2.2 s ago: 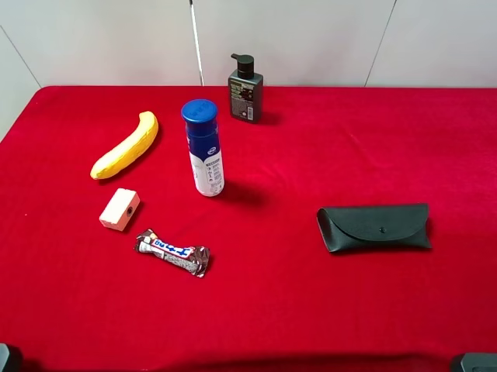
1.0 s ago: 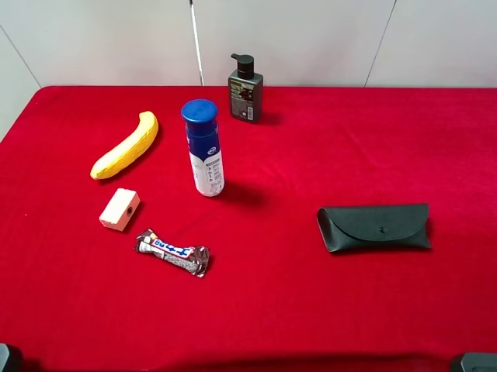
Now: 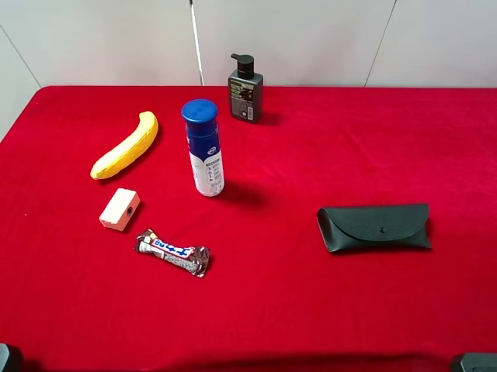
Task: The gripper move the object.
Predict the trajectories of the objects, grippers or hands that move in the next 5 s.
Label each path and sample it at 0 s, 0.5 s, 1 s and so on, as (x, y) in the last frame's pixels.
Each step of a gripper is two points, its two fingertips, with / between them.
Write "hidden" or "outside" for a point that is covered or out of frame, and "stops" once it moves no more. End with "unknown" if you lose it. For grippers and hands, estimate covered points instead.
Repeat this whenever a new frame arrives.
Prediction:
black robot gripper: outside outside outside (38, 128)/(39, 117) (81, 114)/(83, 105) (110, 118)/(111, 110) (135, 125)/(134, 118) (152, 146)/(131, 133) (154, 161)/(121, 144) (147, 159)/(124, 145) (141, 157)/(124, 146)

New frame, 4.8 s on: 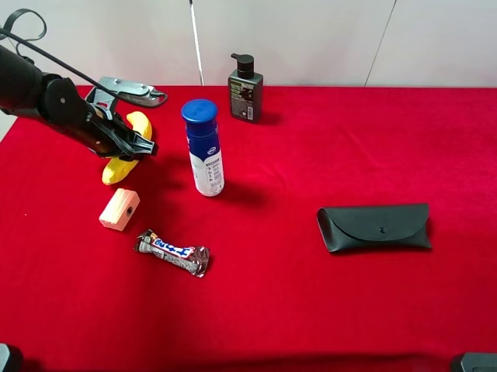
yellow banana: (130, 150) (130, 150) (126, 139) (121, 127) (140, 64) (203, 23) (255, 31) (301, 58) (347, 85) (360, 113) (355, 135)
black robot gripper: (141, 157)/(124, 146) (141, 157)/(124, 146) (137, 145)/(120, 133) (134, 133)/(116, 119) (155, 75)/(134, 57) (221, 34)/(198, 14) (270, 43)/(248, 23) (312, 71)/(292, 52) (355, 99)/(336, 80) (367, 127)/(349, 108) (362, 149)/(345, 131)

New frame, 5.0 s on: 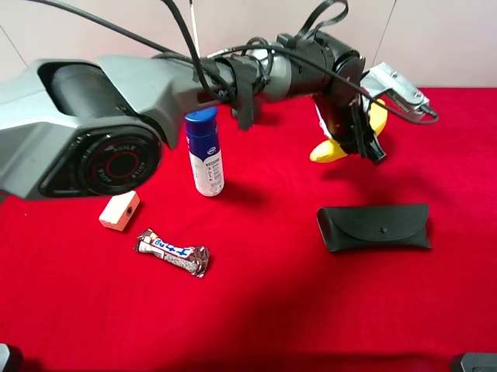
yellow banana: (354, 137) (350, 144) (342, 153) (341, 155) stops
black robot gripper: (361, 151)/(345, 133) (357, 158)/(341, 139) (349, 167)/(334, 148) (348, 168)/(332, 150) (348, 168)/(332, 150) (350, 175)/(327, 146) (352, 174)/(326, 141) (360, 145)/(334, 114) (363, 89)/(354, 78) (296, 98)/(295, 91) (206, 127)/(211, 119)

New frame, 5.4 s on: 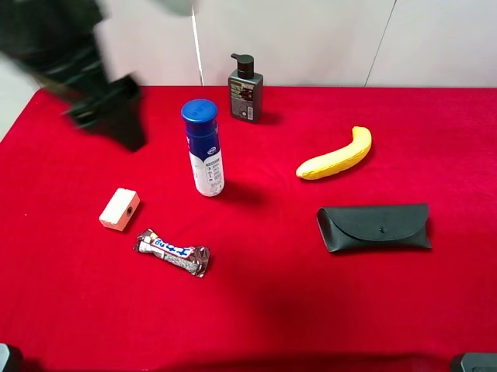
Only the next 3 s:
black robot gripper: (135, 150)/(144, 142) (24, 256)/(29, 248) outside outside outside outside outside

